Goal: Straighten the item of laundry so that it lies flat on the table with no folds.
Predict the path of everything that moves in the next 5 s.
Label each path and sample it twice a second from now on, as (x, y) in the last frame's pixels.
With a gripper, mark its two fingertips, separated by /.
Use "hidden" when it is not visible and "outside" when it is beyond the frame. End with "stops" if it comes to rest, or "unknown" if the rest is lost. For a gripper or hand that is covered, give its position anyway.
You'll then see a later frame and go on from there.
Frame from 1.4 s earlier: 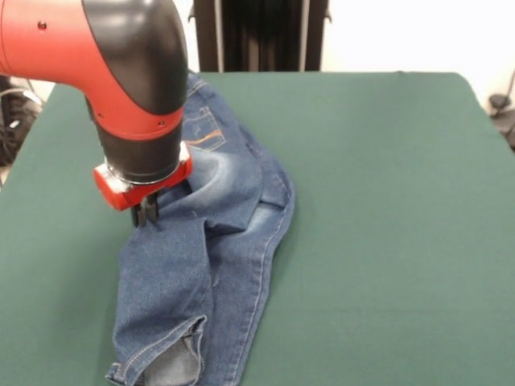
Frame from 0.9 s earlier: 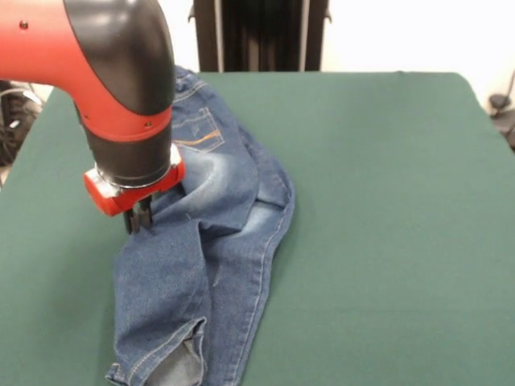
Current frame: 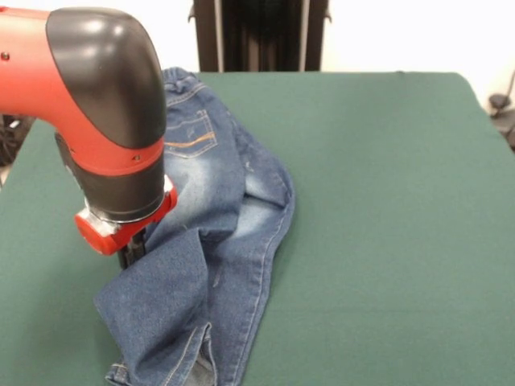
gripper: (136, 263)/(136, 263) (135, 265)/(135, 265) (136, 265)/(128, 271) (143, 259)/(115, 280) (142, 258)/(114, 278) (148, 229)/(121, 249) (159, 206)/(133, 224) (165, 192)/(140, 207) (163, 148)/(138, 160) (167, 130)/(141, 138) (169, 154)/(139, 157)

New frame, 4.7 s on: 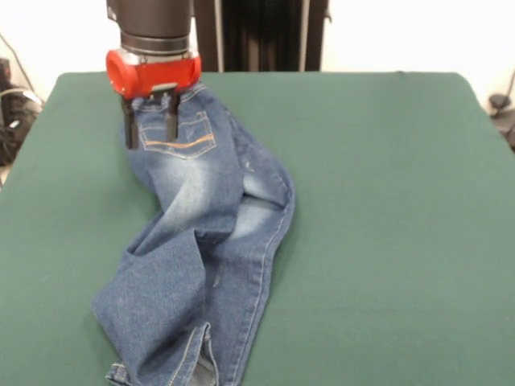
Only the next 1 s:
gripper: (170, 138)/(143, 145) (170, 156)/(139, 159) (195, 149)/(166, 150)

